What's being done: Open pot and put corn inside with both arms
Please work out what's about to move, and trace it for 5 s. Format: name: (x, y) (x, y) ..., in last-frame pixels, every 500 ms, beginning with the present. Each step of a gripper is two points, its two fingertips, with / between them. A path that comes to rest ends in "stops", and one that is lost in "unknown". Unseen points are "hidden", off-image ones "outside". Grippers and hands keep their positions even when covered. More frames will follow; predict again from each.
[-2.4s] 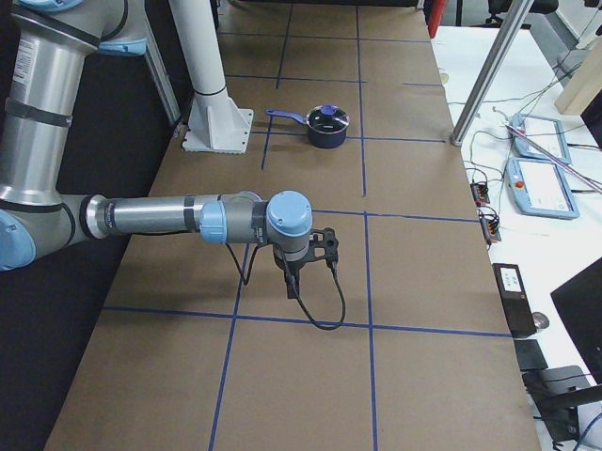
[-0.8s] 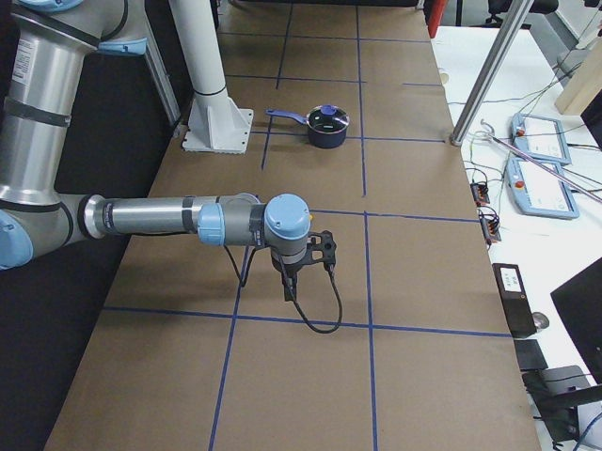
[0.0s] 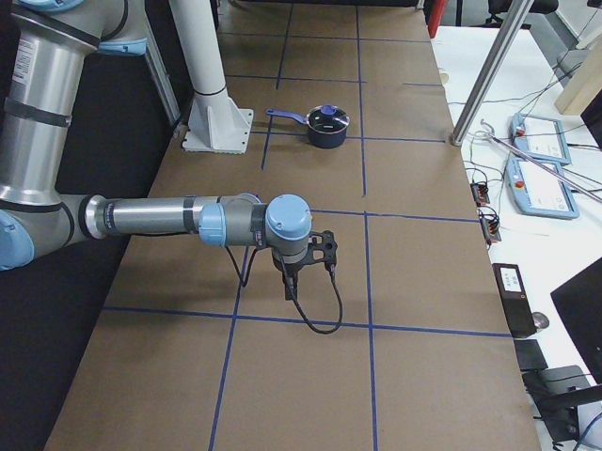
glass lid with blue knob: (328, 117) (328, 117) (328, 117) (328, 117) (328, 117) (328, 117) (329, 117) (332, 111) (330, 103) (327, 95) (325, 89)
robot's left gripper: outside/(318, 1) (325, 17)/(323, 21) (313, 62)/(311, 71) (317, 93)/(316, 106) (323, 104)/(324, 118) (325, 108)/(327, 122) (328, 109)/(330, 122) (333, 102)/(335, 111) (332, 72)/(331, 80) (330, 75)/(328, 83) (328, 84)/(326, 92)

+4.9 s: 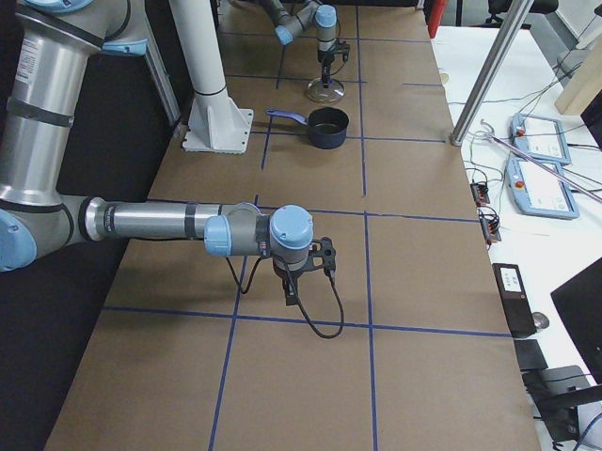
yellow corn cob: hidden hidden hidden hidden hidden (294, 217) (306, 179) (318, 141) (325, 119) (327, 115) (324, 128)
robot's left gripper: (328, 83)/(327, 91) (326, 83)/(325, 93) (328, 62)/(327, 72) (329, 30)/(327, 38) (328, 25)/(325, 33) stops
robot's right gripper: (286, 266)/(290, 297) (286, 266)/(289, 297) (295, 253)/(296, 283) (306, 214)/(303, 238) (297, 202)/(294, 223) (292, 207)/(290, 223) (293, 202)/(293, 211) (316, 139)/(314, 146) (324, 115)/(322, 122) (326, 112)/(323, 119) (328, 106)/(321, 123)

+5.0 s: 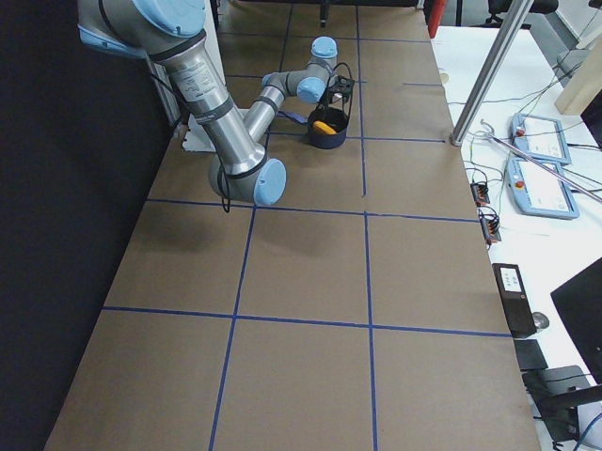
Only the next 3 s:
robot's left gripper: (328, 24)/(325, 32) (328, 22)/(325, 30) (332, 9)/(326, 17) outside outside stops
robot's right gripper: (328, 105)/(321, 123) (335, 136)/(328, 157) (326, 215)/(327, 242) (306, 264)/(308, 296) (299, 271)/(301, 303) stops

